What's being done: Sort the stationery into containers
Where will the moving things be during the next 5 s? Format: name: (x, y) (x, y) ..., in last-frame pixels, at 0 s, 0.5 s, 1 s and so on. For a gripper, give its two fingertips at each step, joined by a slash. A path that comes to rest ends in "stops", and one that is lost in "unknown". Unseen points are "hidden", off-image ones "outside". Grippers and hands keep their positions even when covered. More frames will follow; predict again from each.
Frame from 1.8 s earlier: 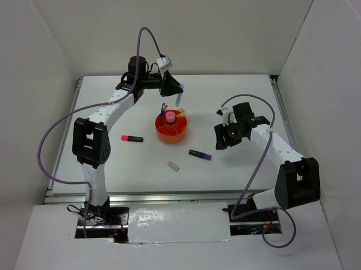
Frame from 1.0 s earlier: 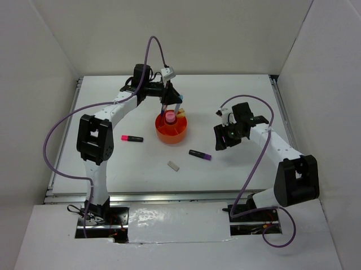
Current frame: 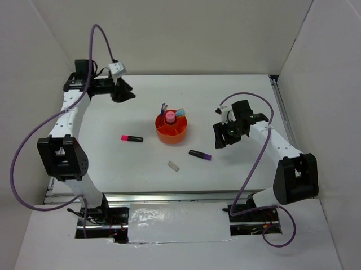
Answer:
black highlighter with pink cap: (132, 138) (132, 138) (132, 138) (132, 138) (131, 134) (131, 129) (141, 154) (144, 158) (151, 157) (152, 158) (155, 160)
robot's left gripper: (134, 89)/(137, 96) (127, 127)/(128, 135) (140, 133)/(139, 141) (140, 136)/(139, 143) (137, 137)/(136, 141) (142, 134)/(139, 138) (149, 161)/(145, 164) (151, 166)/(146, 168) (158, 167)/(153, 169) (158, 168)/(153, 169) (161, 169)/(156, 170)
robot's right gripper: (216, 147)/(224, 143) (211, 147)/(219, 142) (212, 147)/(221, 142) (213, 147)/(221, 143) (212, 143)/(220, 139) (207, 127)/(214, 123) (186, 137)/(192, 132) (164, 138)/(172, 134) (161, 137)/(168, 134) (156, 142)/(163, 139) (147, 151)/(155, 147)

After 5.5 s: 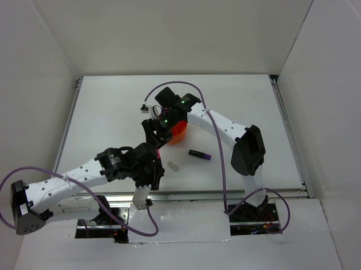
black highlighter with pink cap: (159, 159) (159, 159) (160, 157) (174, 141) (202, 110) (200, 111) (189, 113) (183, 120) (180, 123) stops
robot's left gripper: (164, 171)/(158, 172) (163, 170)/(157, 171) (170, 169)/(155, 171) (173, 170)/(157, 173) (168, 118)/(168, 141) (126, 113)/(143, 119) (126, 117)/(142, 122) (126, 118)/(142, 123) (125, 118)/(141, 125) (133, 121)/(145, 133) (134, 122)/(146, 135)
robot's right gripper: (147, 153)/(155, 150) (152, 154)/(158, 152) (155, 152)/(156, 152) (169, 128)/(170, 128) (209, 103)/(210, 103) (203, 104)/(205, 104) (192, 106)/(194, 106) (185, 114)/(189, 115) (181, 117)/(191, 118) (210, 139)/(216, 135) (210, 156)/(215, 150)

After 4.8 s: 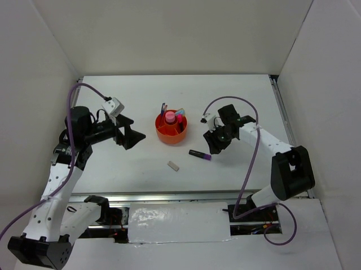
black highlighter with purple cap: (200, 155) (200, 155) (199, 154) (200, 153) hidden (200, 117) (199, 115) (193, 111) (191, 112) (193, 116) (190, 118)
robot's left gripper: (134, 121)/(145, 134) (135, 124)/(146, 137) (135, 125)/(146, 138) (134, 126)/(145, 140) (134, 128)/(145, 142) (131, 125)/(143, 137) (127, 120)/(139, 129) (126, 121)/(138, 130) (125, 122)/(137, 130) stops
robot's right gripper: (211, 153)/(216, 147) (209, 159)/(214, 153) (208, 159)/(210, 155) (210, 150)/(212, 146) (218, 131)/(218, 126) (214, 116)/(213, 112) (209, 110)/(208, 106) (205, 101)/(204, 99) (202, 105)/(201, 103) (204, 110)/(202, 107) (200, 111)/(198, 108)

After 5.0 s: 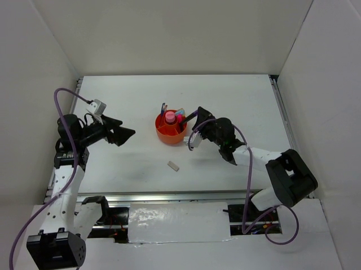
black highlighter with purple cap: (190, 118) (190, 118) (181, 128) (181, 130) (180, 132) (179, 133) (179, 132) (176, 118) (179, 111) (183, 111) (182, 113)
robot's left gripper: (122, 122)/(134, 130) (122, 117)/(133, 127) (156, 99)/(167, 111) (175, 112)/(183, 124) (179, 116)/(187, 130) (182, 120)/(188, 130) (187, 125)/(188, 129) (174, 118)/(176, 120) (183, 107)/(185, 109) stops
robot's right gripper: (200, 111)/(198, 108) (199, 111)/(198, 108) (192, 119)/(190, 117) (191, 121)/(190, 120) (191, 123)/(190, 121) (191, 124)/(189, 122) (193, 124)/(189, 120) (213, 112)/(214, 100) (228, 116)/(241, 104) (223, 119)/(236, 109) (223, 118)/(236, 108)

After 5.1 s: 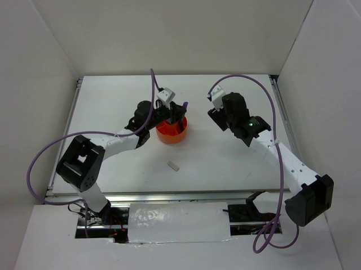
black highlighter with purple cap: (182, 113) (182, 125) stops
small grey eraser: (173, 166) (173, 166) (173, 166) (173, 166) (173, 166) (170, 158) (159, 131) (163, 132) (166, 132) hidden hidden
robot's left gripper: (184, 108)/(186, 110) (180, 106)/(188, 112) (173, 97)/(177, 106) (168, 158)/(165, 168) (176, 160)/(171, 170) (176, 164)/(174, 167) (164, 129)/(163, 133) (166, 132)/(165, 136) (170, 129)/(168, 134) (171, 122)/(169, 132) (114, 101)/(130, 109)
robot's right gripper: (223, 118)/(236, 108) (223, 119)/(236, 109) (223, 121)/(235, 112) (223, 125)/(235, 116) (225, 126)/(237, 117) (225, 126)/(237, 118) (224, 127)/(237, 118) (222, 127)/(235, 119) (221, 128)/(234, 119) (221, 128)/(233, 120) (220, 126)/(237, 120)

